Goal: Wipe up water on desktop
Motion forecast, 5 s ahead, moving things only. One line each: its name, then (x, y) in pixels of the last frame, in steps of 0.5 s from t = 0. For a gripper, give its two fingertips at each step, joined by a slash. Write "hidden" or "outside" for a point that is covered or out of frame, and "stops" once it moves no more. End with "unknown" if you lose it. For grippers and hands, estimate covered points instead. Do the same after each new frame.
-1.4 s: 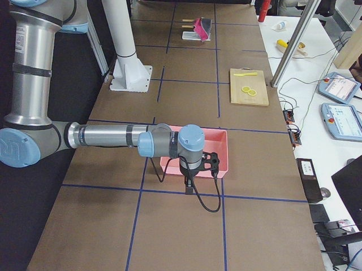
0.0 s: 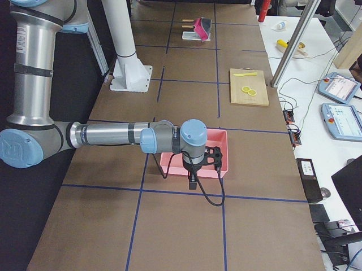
robot's left gripper: outside outside outside/(207, 4) (206, 9)/(205, 14) (203, 14)/(202, 19) (203, 16)/(202, 20) (203, 18)/(202, 22) (203, 20)/(202, 22) (202, 21)/(202, 21) (203, 19)/(203, 19) (207, 18)/(208, 18)
robot's right gripper: (192, 166)/(192, 186) (193, 163)/(193, 182) (194, 161)/(195, 181) (194, 161)/(195, 180) (194, 161)/(195, 180) (194, 161)/(195, 180) (194, 161)/(195, 180) (193, 161)/(194, 180) (193, 161)/(194, 181) (193, 160)/(194, 179) (195, 153)/(198, 172)

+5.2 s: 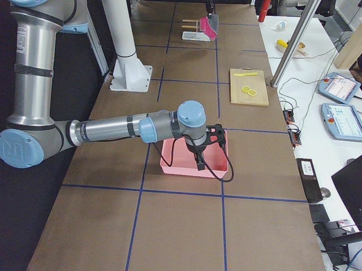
pink and grey cloth: (209, 27) (207, 35) (205, 42) (205, 47) (205, 52) (205, 53) (205, 55) stops
robot's left gripper: (209, 19)/(209, 20) (208, 28)/(208, 28) (204, 33)/(204, 33) (202, 35)/(202, 35) (206, 39)/(206, 40) (209, 43)/(210, 43) (208, 44)/(208, 44) stops
robot's right gripper: (197, 148)/(201, 166) (204, 131)/(213, 146) (209, 106)/(222, 117) (208, 74)/(220, 83) (200, 59)/(212, 66) (195, 52)/(206, 59) (194, 51)/(205, 58) (194, 51)/(205, 58) (193, 52)/(204, 58) (195, 55)/(202, 58) (199, 57)/(199, 57)

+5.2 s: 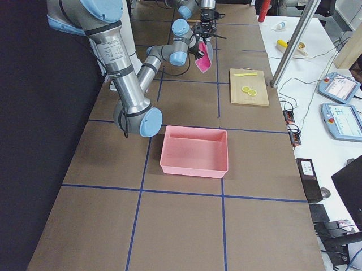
pink and grey cloth: (204, 56) (203, 64) (202, 70) (200, 74) (197, 78) (194, 83) (186, 89) (184, 91) (185, 90) (187, 89) (188, 102)
robot's left gripper: (205, 45)/(206, 45) (202, 45)/(209, 45) (207, 39)/(215, 40) (216, 27)/(218, 30) (216, 12)/(214, 16) (209, 1)/(206, 5) outside/(200, 2) stops
robot's right gripper: (199, 57)/(199, 57) (199, 59)/(200, 59) (200, 67)/(200, 67) (197, 72)/(197, 72) (195, 73)/(195, 74) (194, 76)/(194, 76) (184, 82)/(183, 83) (182, 83)/(182, 83) (187, 77)/(187, 78) (186, 89)/(186, 89) (183, 104)/(183, 104)

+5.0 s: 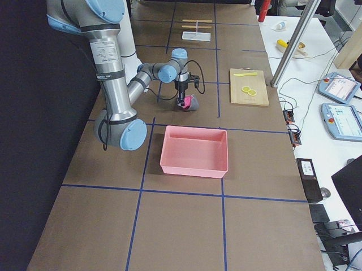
pink and grey cloth: (188, 103) (188, 92) (188, 82) (187, 84) (190, 87) (201, 90) (203, 103) (201, 120) (199, 132) (196, 140) (192, 147)
robot's right gripper: (183, 105)/(183, 105) (183, 102)/(183, 103) (184, 76)/(184, 77) (184, 74)/(184, 75) (184, 85)/(184, 85) (196, 87)/(196, 87) (205, 89)/(205, 89) (202, 113)/(203, 113) (198, 124)/(198, 125) (197, 120)/(199, 133) (198, 123)/(201, 138)

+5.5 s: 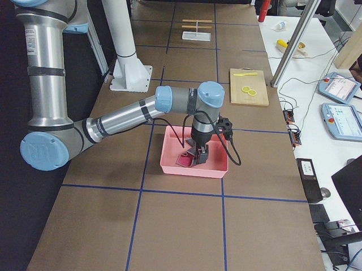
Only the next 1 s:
robot's right gripper: (195, 145)/(198, 163) (195, 173)/(196, 193) (195, 177)/(196, 197)

